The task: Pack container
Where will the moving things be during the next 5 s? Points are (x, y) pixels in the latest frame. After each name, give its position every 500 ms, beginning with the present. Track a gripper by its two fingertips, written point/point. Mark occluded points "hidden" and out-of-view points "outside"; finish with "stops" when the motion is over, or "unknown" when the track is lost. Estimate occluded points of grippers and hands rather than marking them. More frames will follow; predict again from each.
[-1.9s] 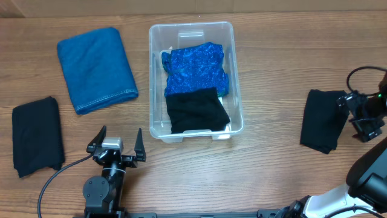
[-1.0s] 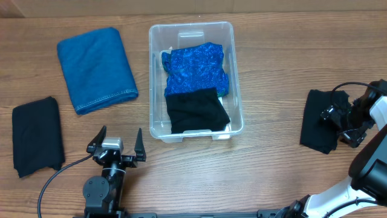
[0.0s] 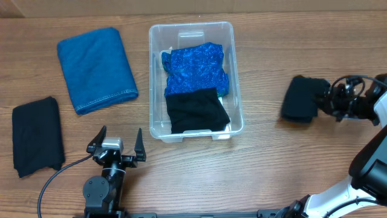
small folded black cloth: (304, 99) (246, 95) (196, 95) (198, 99) (210, 101) stops
robot's right gripper: (310, 98)/(310, 99) (289, 42)/(289, 43) (194, 95)/(194, 95) (184, 90)/(185, 90) (199, 89)/(225, 90) (208, 99)/(208, 99) (202, 83)/(206, 83) (211, 88)/(215, 88) (215, 105)/(221, 104) (214, 104)/(227, 103) (333, 66)/(360, 89)

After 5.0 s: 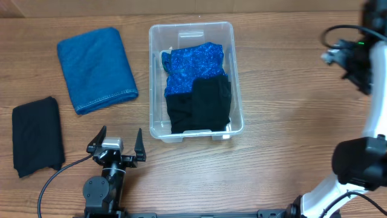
robot's left gripper: (106, 127)/(139, 129) (106, 127)/(139, 129) (106, 127)/(139, 129) (106, 127)/(139, 129) (106, 127)/(139, 129) (102, 117)/(140, 126) (77, 101)/(115, 96) (64, 113)/(96, 108) (56, 125)/(86, 121) (38, 133)/(70, 129) (34, 142)/(66, 136)
robot's right gripper: (333, 66)/(360, 89) (356, 69)/(379, 95) stops

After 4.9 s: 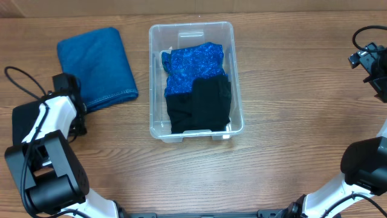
long folded black cloth: (38, 136) (38, 136) (38, 136) (35, 136) (27, 112) (91, 49) (156, 39) (189, 91) (193, 96) (192, 97) (191, 98)
robot's left gripper: (38, 139)/(69, 134) (40, 143)/(70, 139) (30, 147)/(60, 141) (45, 145)/(50, 143) (28, 121)/(33, 118) (28, 16)/(34, 12) (154, 49)/(160, 48) (181, 81)/(186, 80) (191, 90)/(222, 84) (183, 83)/(215, 85) (187, 97)/(215, 105)

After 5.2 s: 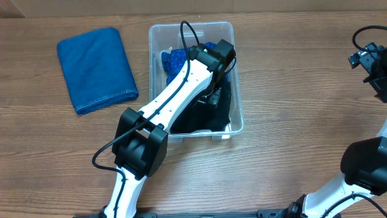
long folded black cloth: (191, 99) (184, 91) (169, 74) (168, 74) (169, 80) (173, 82) (176, 83) (182, 87) (186, 89) (187, 88) (189, 87)
robot's left gripper: (190, 98)/(208, 103) (179, 86)/(184, 88) (164, 64)/(169, 63) (165, 70)/(170, 69) (168, 84)/(175, 83) (170, 74)/(199, 70) (178, 60)/(189, 59) (187, 76)/(189, 75) (197, 79)/(200, 79) (203, 79)/(207, 79) (201, 66)/(208, 66)

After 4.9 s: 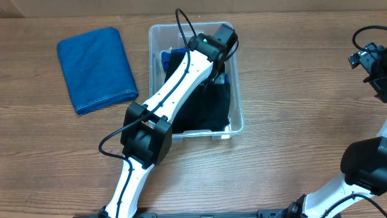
robot's left gripper: (203, 79)/(208, 79) (197, 67)/(203, 66) (185, 39)/(202, 40) (82, 47)/(115, 34) (61, 81)/(79, 56) (57, 96)/(69, 74) (63, 94)/(75, 75) (66, 92)/(77, 75) (81, 84)/(91, 67) (86, 81)/(88, 79) (81, 72)/(81, 71)

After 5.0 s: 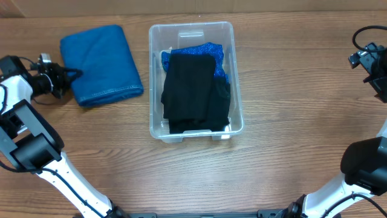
folded blue jeans: (102, 65) (60, 47) (174, 41) (199, 59) (202, 67) (200, 72) (198, 78) (197, 80) stops
robot's left gripper: (81, 72)/(81, 71) (46, 29)/(47, 28) (161, 12)/(162, 12) (211, 43)/(212, 43) (214, 57)/(217, 56) (176, 87)/(189, 84) (162, 41)/(170, 40) (179, 80)/(179, 80) (184, 71)/(184, 71) (186, 105)/(186, 105) (199, 67)/(199, 67)

